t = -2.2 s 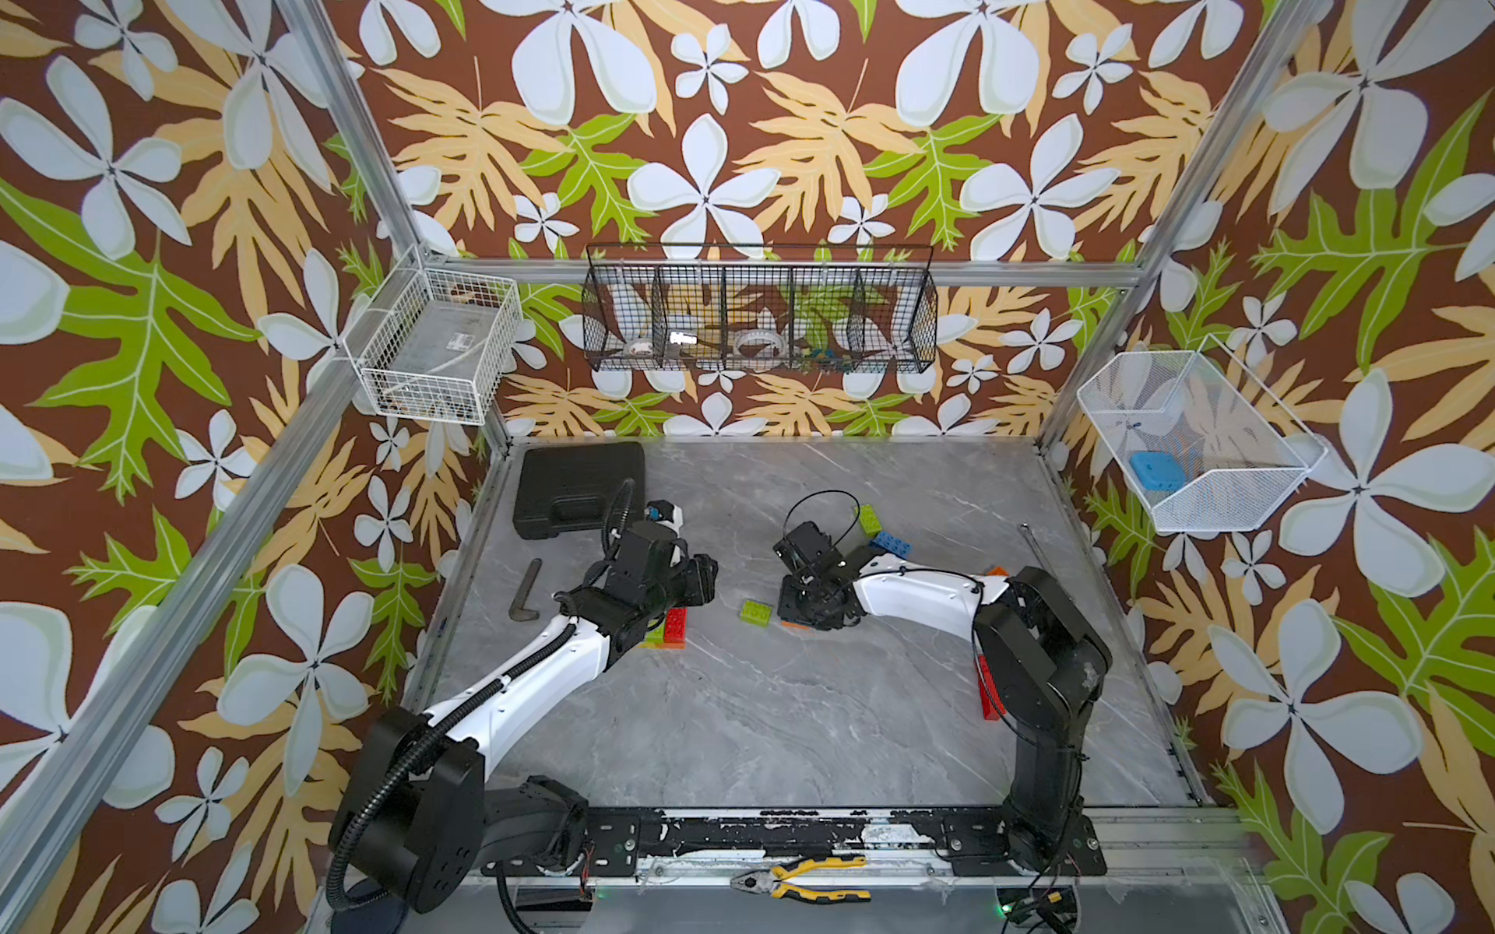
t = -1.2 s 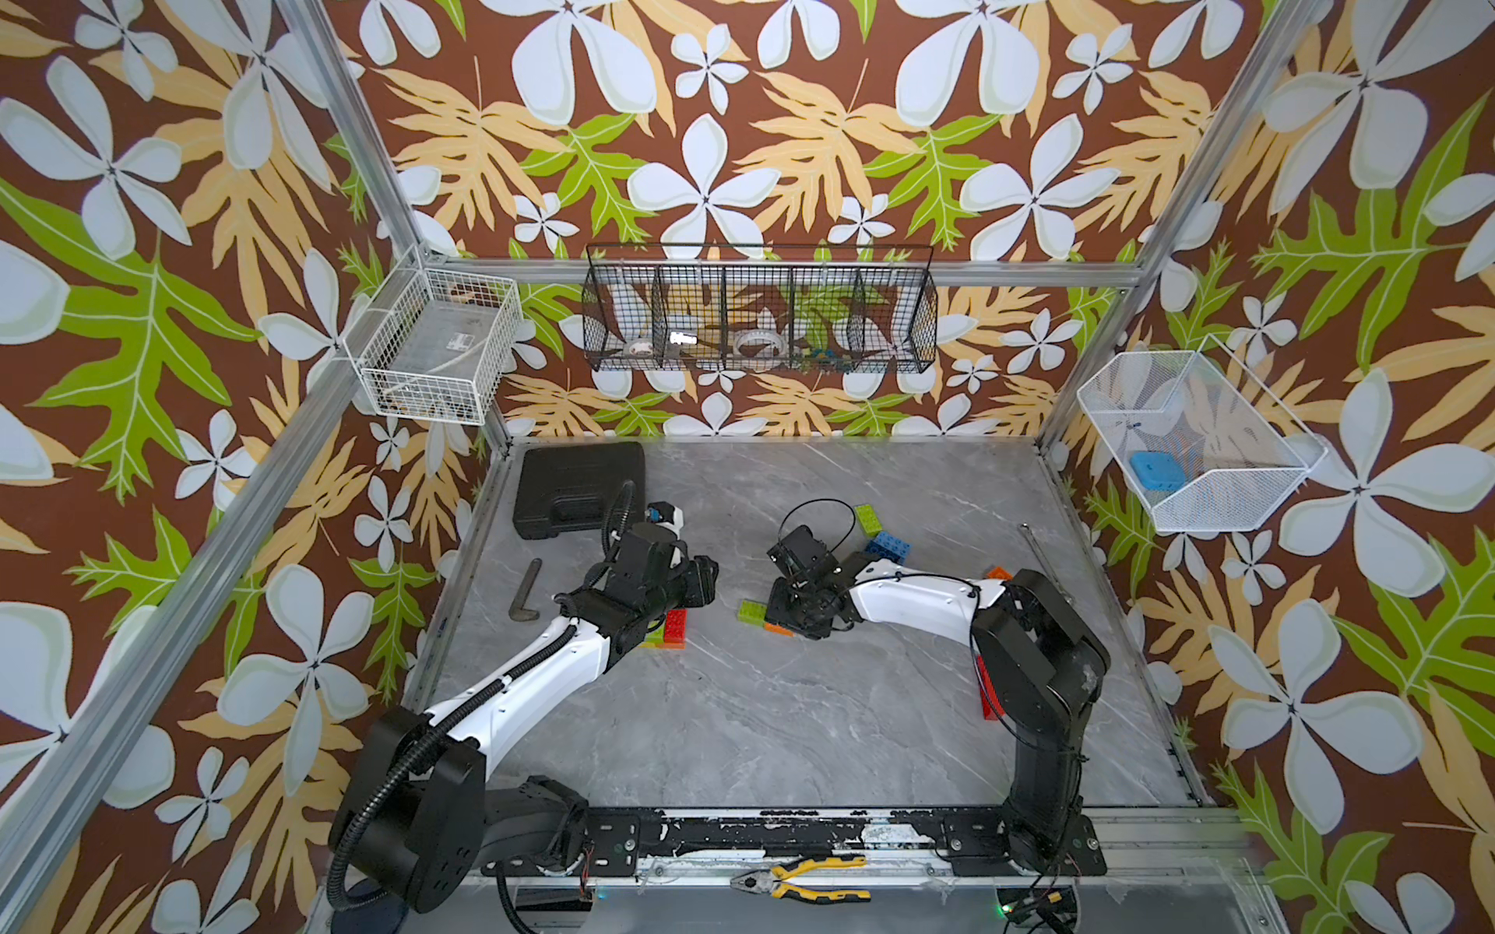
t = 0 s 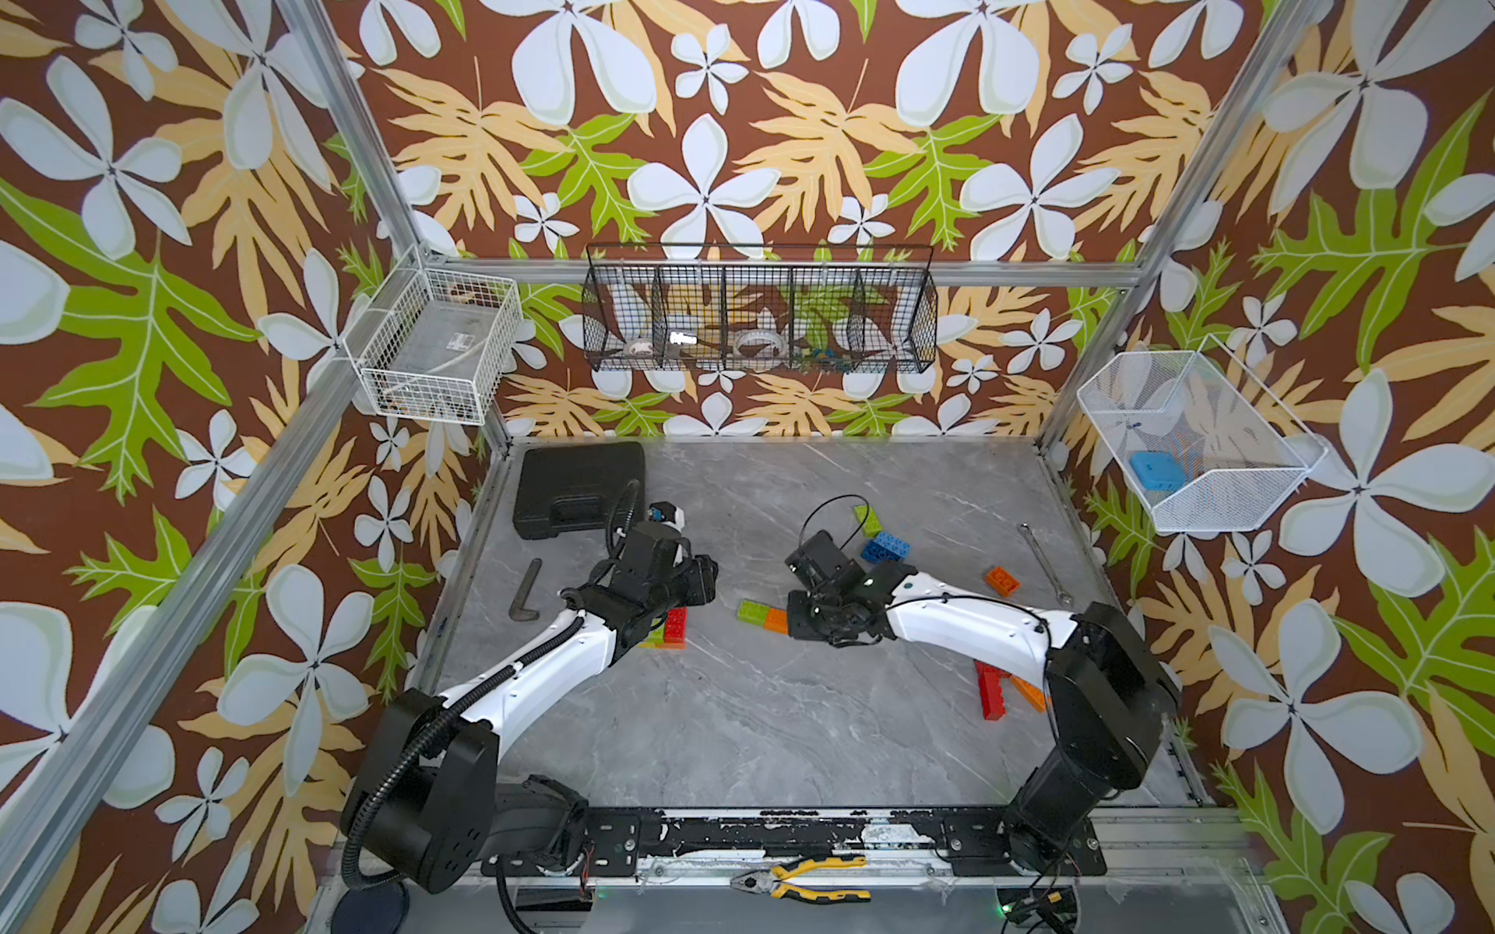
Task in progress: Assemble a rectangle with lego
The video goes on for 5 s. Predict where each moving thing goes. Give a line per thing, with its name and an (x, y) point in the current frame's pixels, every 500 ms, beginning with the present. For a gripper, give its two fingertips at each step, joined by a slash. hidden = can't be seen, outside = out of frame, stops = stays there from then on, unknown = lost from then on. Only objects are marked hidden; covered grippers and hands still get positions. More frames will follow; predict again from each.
dark blue lego brick: (878, 556) (878, 556) hidden hidden (850, 626) (858, 651) (861, 648) (862, 647) (862, 647) (855, 640) (841, 628)
robot's left gripper: (684, 570)/(716, 567) (738, 569)/(775, 573) (744, 566)/(780, 571) (746, 566)/(780, 571) (723, 558)/(761, 567) (742, 553)/(776, 560) (745, 553)/(779, 559) (745, 565)/(777, 571) (747, 568)/(779, 573) (777, 585)/(811, 593) (808, 590)/(839, 600)
robot's right gripper: (794, 621)/(807, 622) (873, 539)/(905, 543) (854, 553)/(886, 552) (860, 563)/(876, 561) (843, 631)/(849, 634) (847, 648)/(861, 661) (866, 613)/(885, 619) (855, 632)/(863, 633) (880, 665)/(891, 667) (873, 653)/(881, 655) (885, 653)/(898, 656)

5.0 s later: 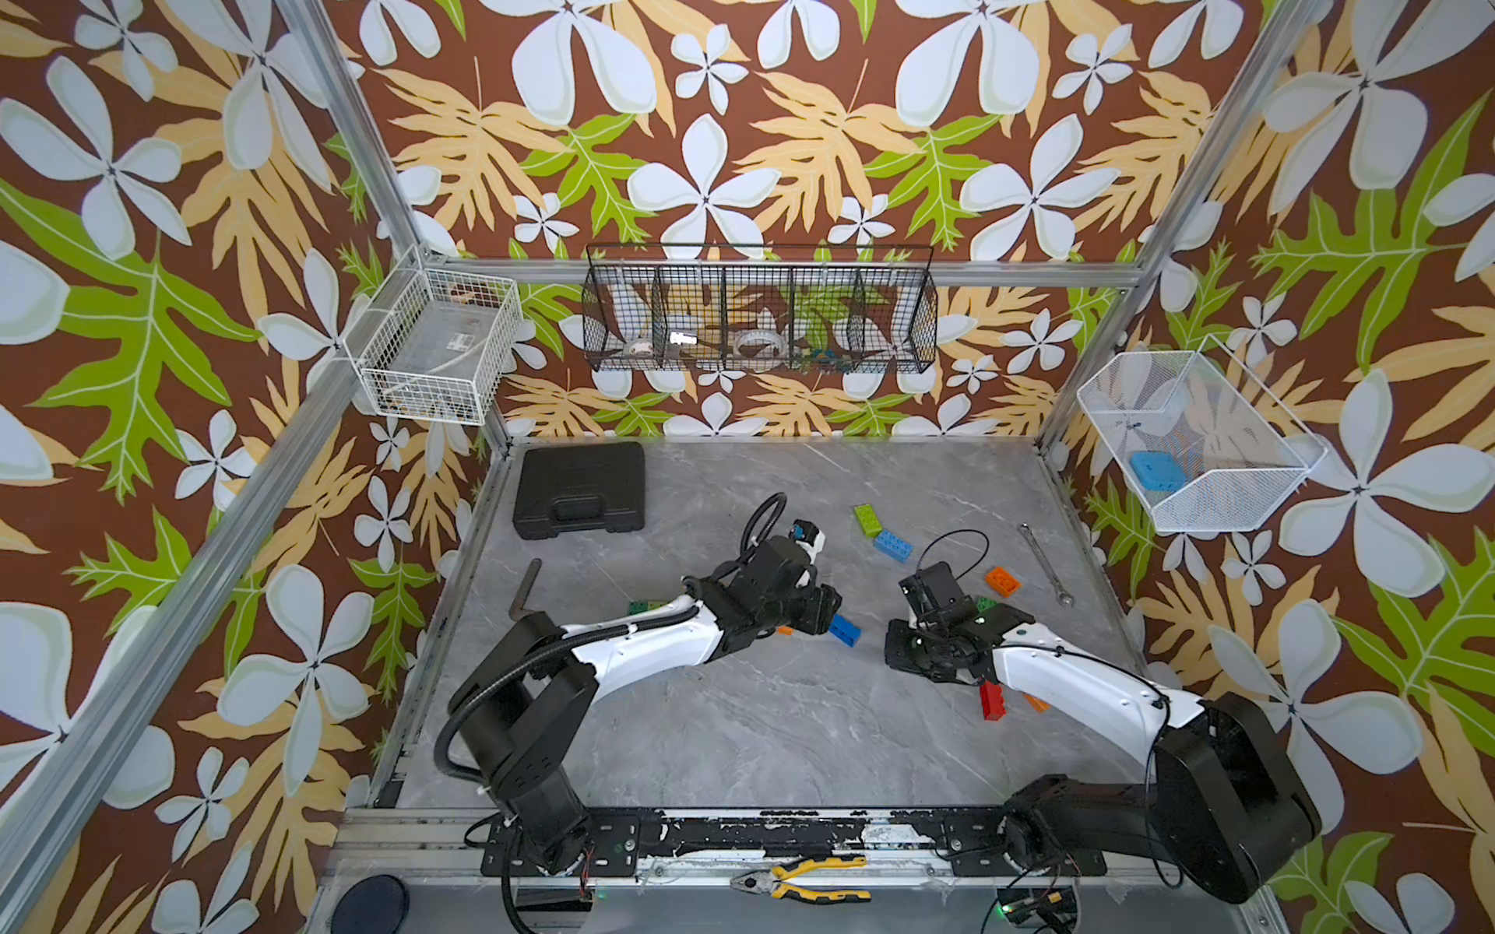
dark blue lego brick: (841, 628) (836, 626) hidden hidden (799, 621) (800, 610) (800, 591) (800, 590) (801, 588) hidden hidden
robot's left gripper: (808, 590)/(839, 600) (749, 579)/(788, 580) (725, 559)/(749, 553) (776, 619)/(799, 607) (796, 619)/(808, 611) (790, 595)/(799, 593) (799, 583)/(802, 590) (803, 586)/(804, 594) (791, 570)/(801, 581) (706, 525)/(745, 523) (652, 526)/(681, 517)
robot's right gripper: (885, 653)/(898, 656) (831, 635)/(861, 625) (842, 642)/(847, 639) (821, 636)/(826, 630) (805, 634)/(809, 629) (802, 632)/(824, 608) (809, 617)/(821, 602) (801, 609)/(805, 600) (804, 605)/(806, 603) (863, 638)/(869, 639) (848, 651)/(864, 655)

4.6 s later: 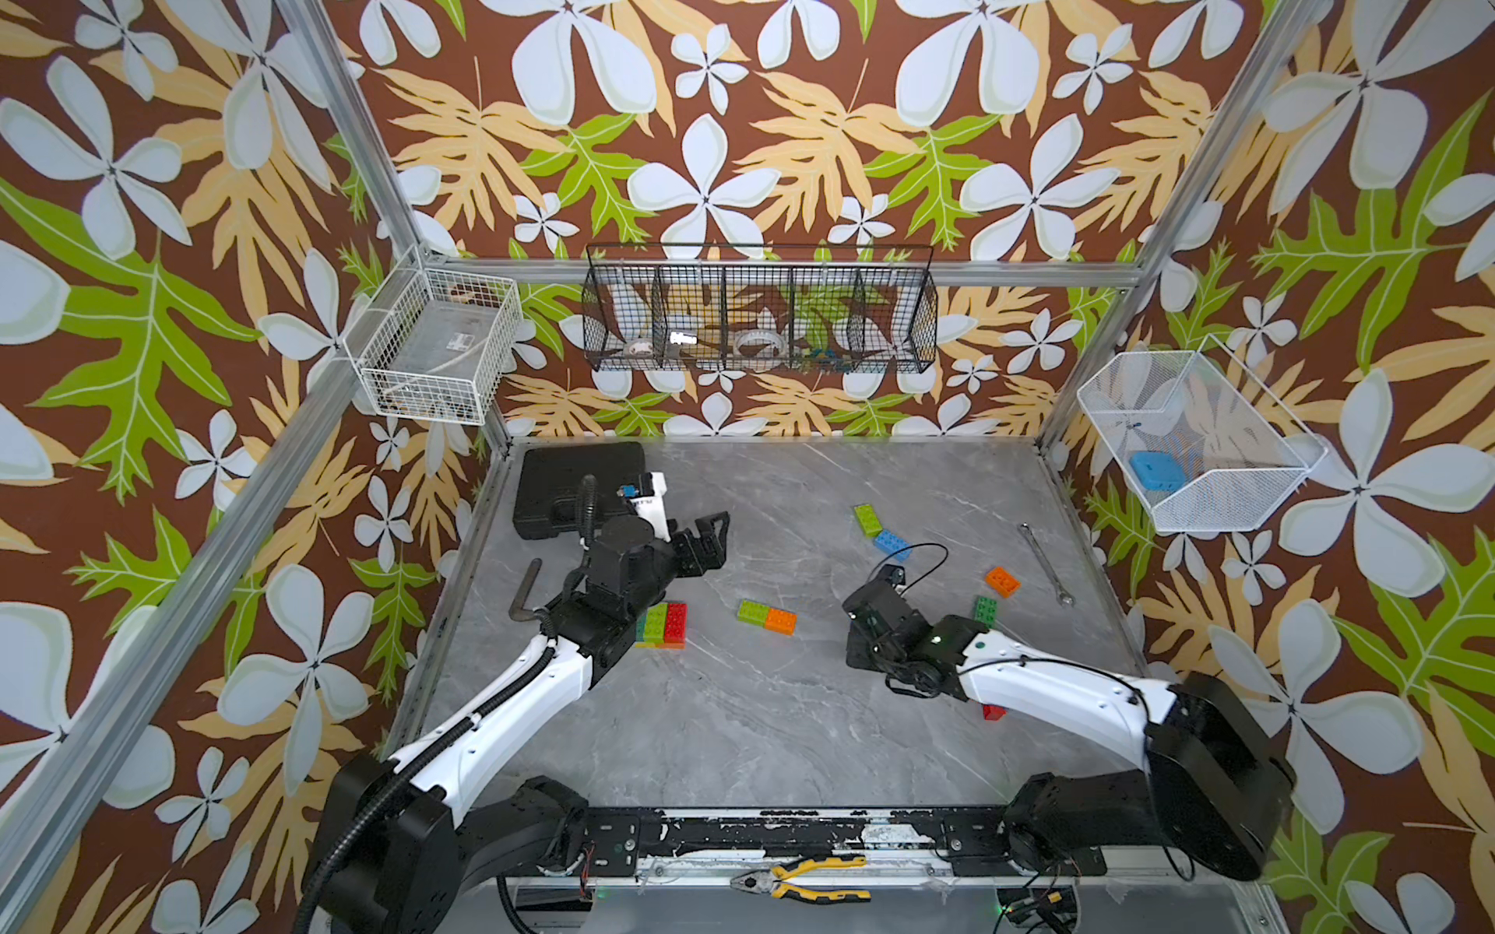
dark blue lego brick: hidden hidden (857, 651) (857, 651) (857, 651) (857, 651) (857, 651) hidden hidden hidden (766, 609)
robot's left gripper: (674, 521)/(724, 515) (667, 524)/(692, 518) (806, 603)/(830, 607) (860, 638)/(885, 645) (847, 642)/(875, 653) (848, 640)/(874, 649) (854, 642)/(872, 649) (850, 644)/(872, 653) (838, 632)/(856, 639) (768, 597)/(785, 603) (764, 598)/(782, 603)
robot's right gripper: (861, 640)/(867, 641) (842, 651)/(865, 658) (919, 614)/(944, 628) (943, 628)/(967, 641) (945, 634)/(967, 647) (938, 635)/(959, 647) (938, 636)/(958, 648) (935, 637)/(956, 650) (934, 638)/(953, 650) (892, 629)/(909, 638) (872, 620)/(891, 629)

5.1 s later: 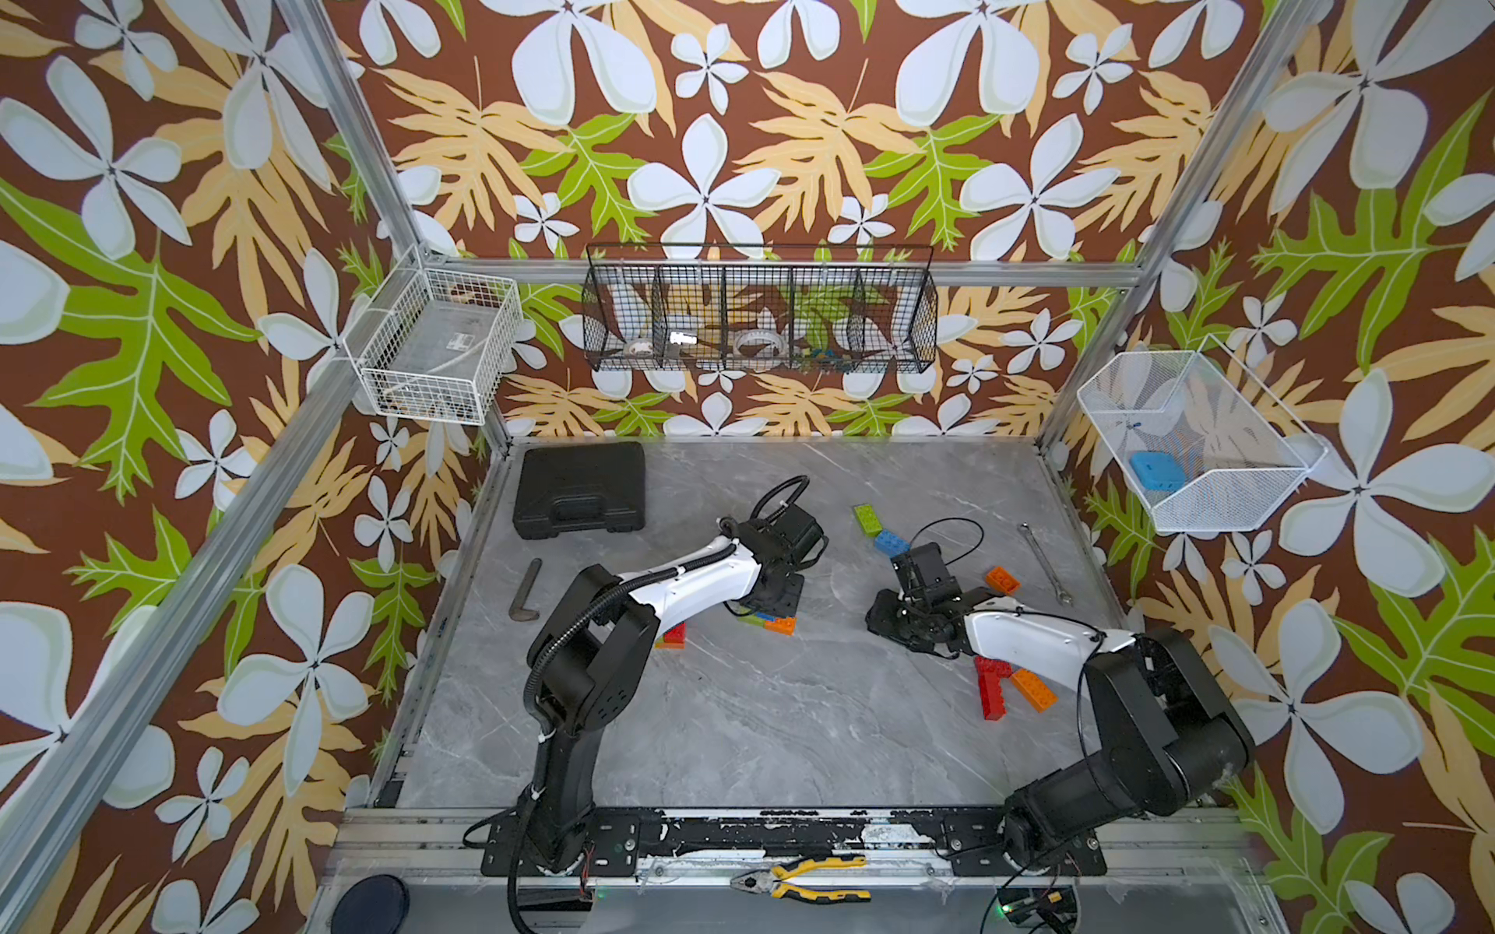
robot's left gripper: (763, 599)/(780, 604) (761, 601)/(778, 606) (762, 600)/(780, 604) (762, 601)/(779, 606) (761, 604)/(778, 608) (761, 604)/(777, 609) (759, 608)/(776, 613) (759, 608)/(776, 613) (762, 601)/(780, 606) (728, 575)/(746, 576) (712, 575)/(730, 575)
robot's right gripper: (867, 618)/(890, 627) (863, 611)/(894, 621) (863, 612)/(893, 621) (864, 613)/(893, 623) (865, 613)/(894, 622) (864, 610)/(893, 619) (864, 610)/(893, 619) (864, 610)/(893, 619) (862, 612)/(888, 620) (792, 647)/(795, 647) (763, 649)/(763, 649)

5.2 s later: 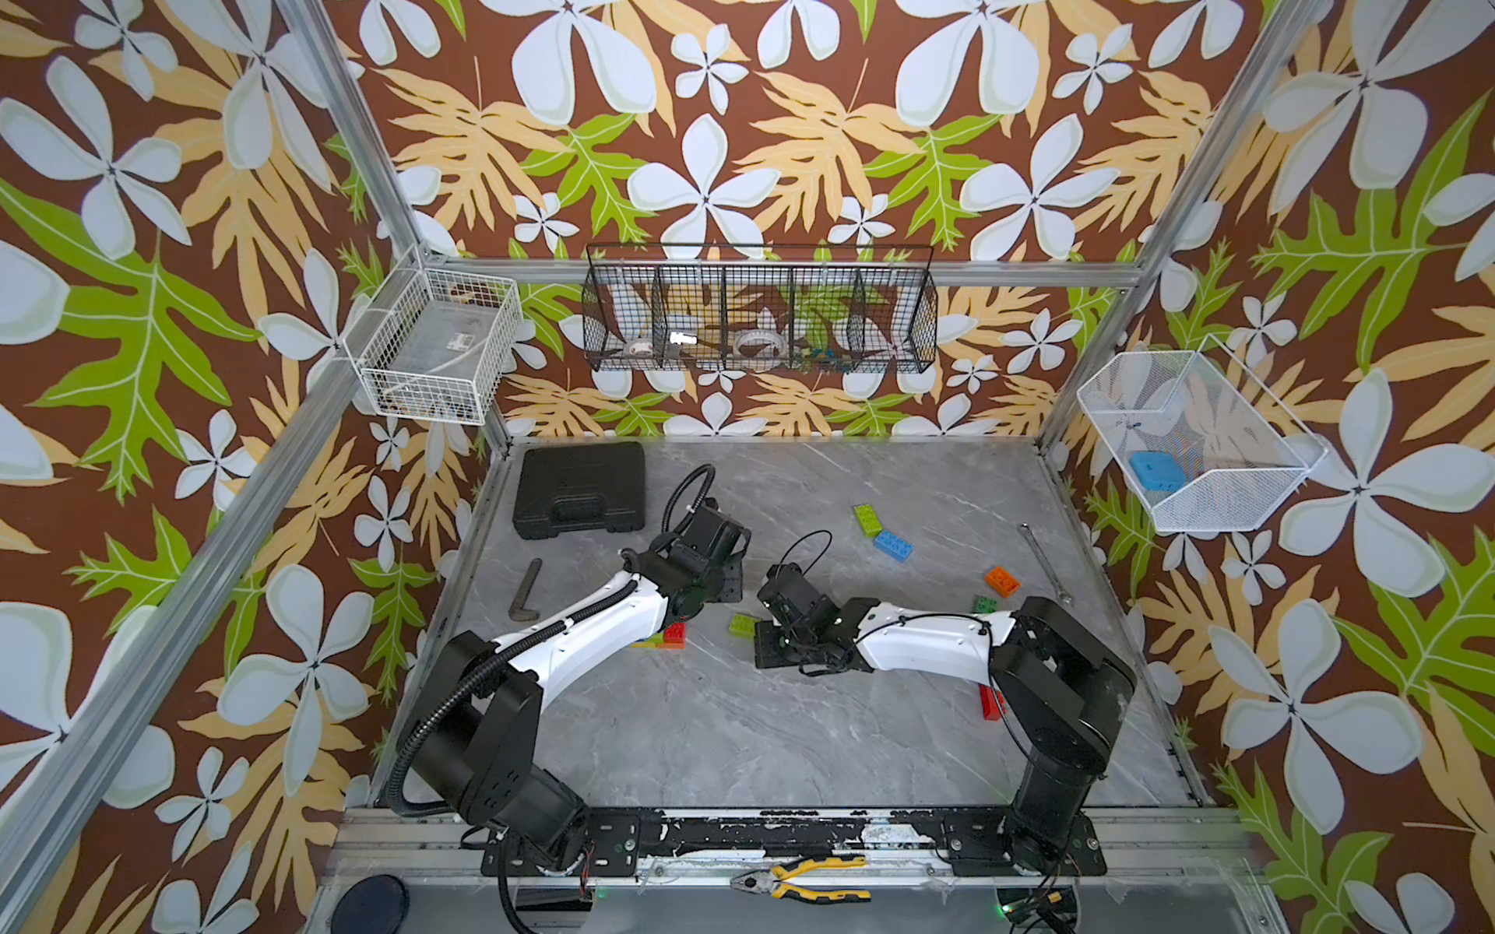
robot's left gripper: (712, 575)/(731, 575) (715, 576)/(733, 576) (716, 576)/(735, 576) (801, 603)/(819, 606) (845, 629)/(863, 634) (843, 614)/(874, 623) (727, 589)/(756, 589) (719, 584)/(746, 585) (706, 587)/(732, 586) (724, 589)/(750, 589) (825, 635)/(858, 642)
robot's right gripper: (760, 647)/(760, 647) (761, 644)/(762, 644) (762, 637)/(763, 637) (864, 617)/(869, 618) (898, 610)/(904, 612) (886, 612)/(911, 622) (837, 619)/(861, 625) (844, 630)/(861, 633) (828, 614)/(834, 615) (819, 637)/(841, 642) (892, 611)/(917, 625)

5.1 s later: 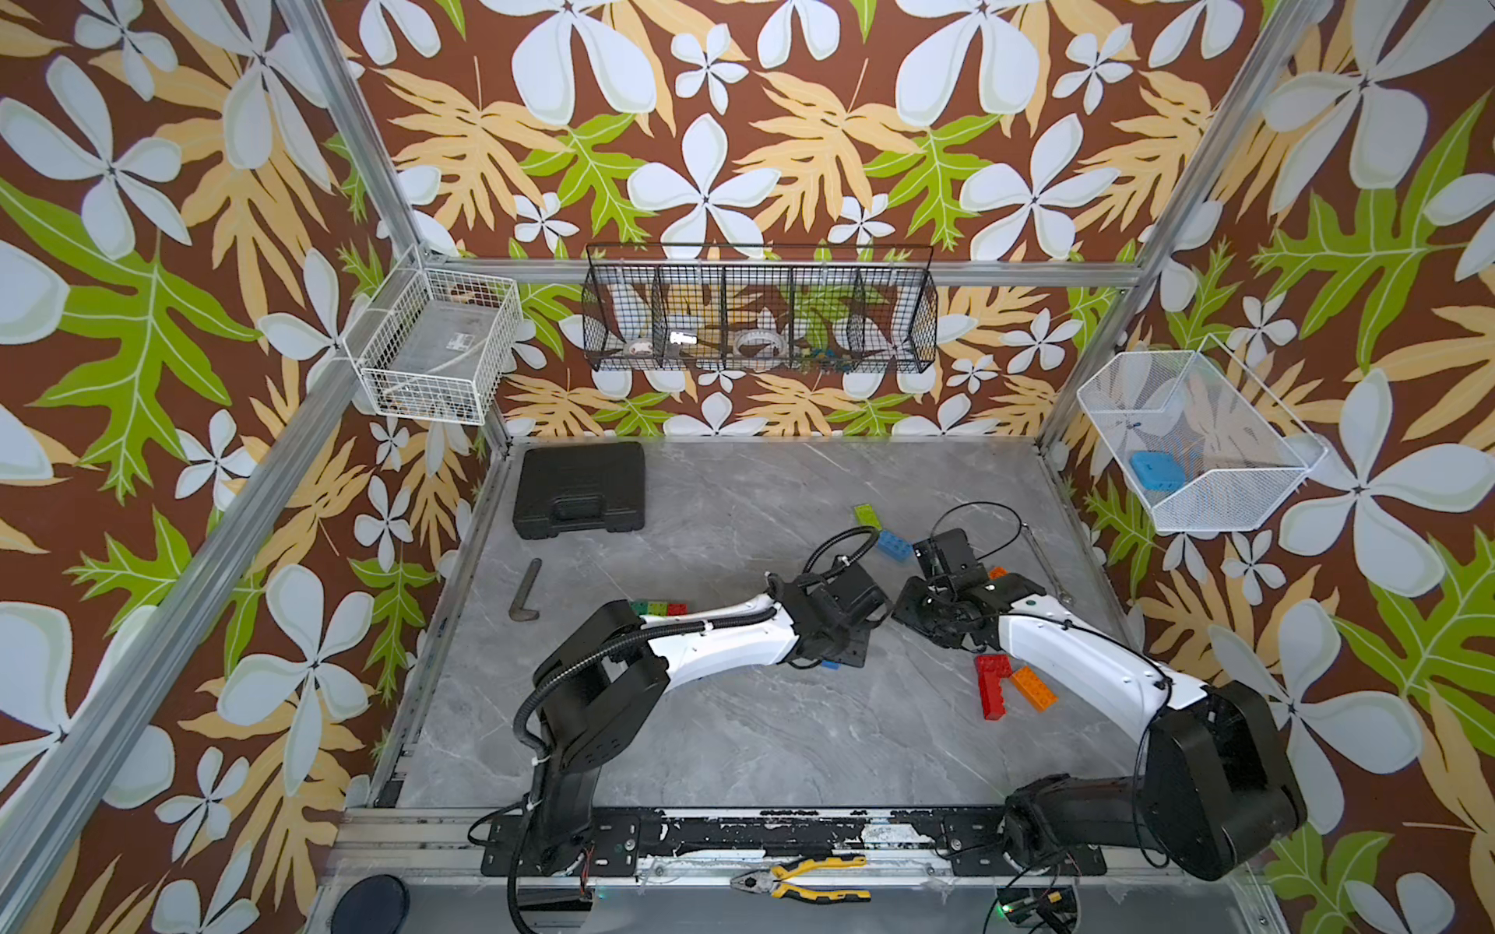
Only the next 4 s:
robot's left gripper: (830, 638)/(862, 645) (822, 639)/(851, 646) (828, 643)/(844, 648) (819, 641)/(837, 647) (817, 640)/(840, 649) (811, 613)/(829, 618) (756, 610)/(773, 615) stops
robot's right gripper: (896, 608)/(921, 622) (899, 617)/(922, 630) (898, 618)/(922, 630) (897, 619)/(919, 631) (896, 619)/(918, 632) (896, 621)/(918, 633) (880, 631)/(901, 641) stops

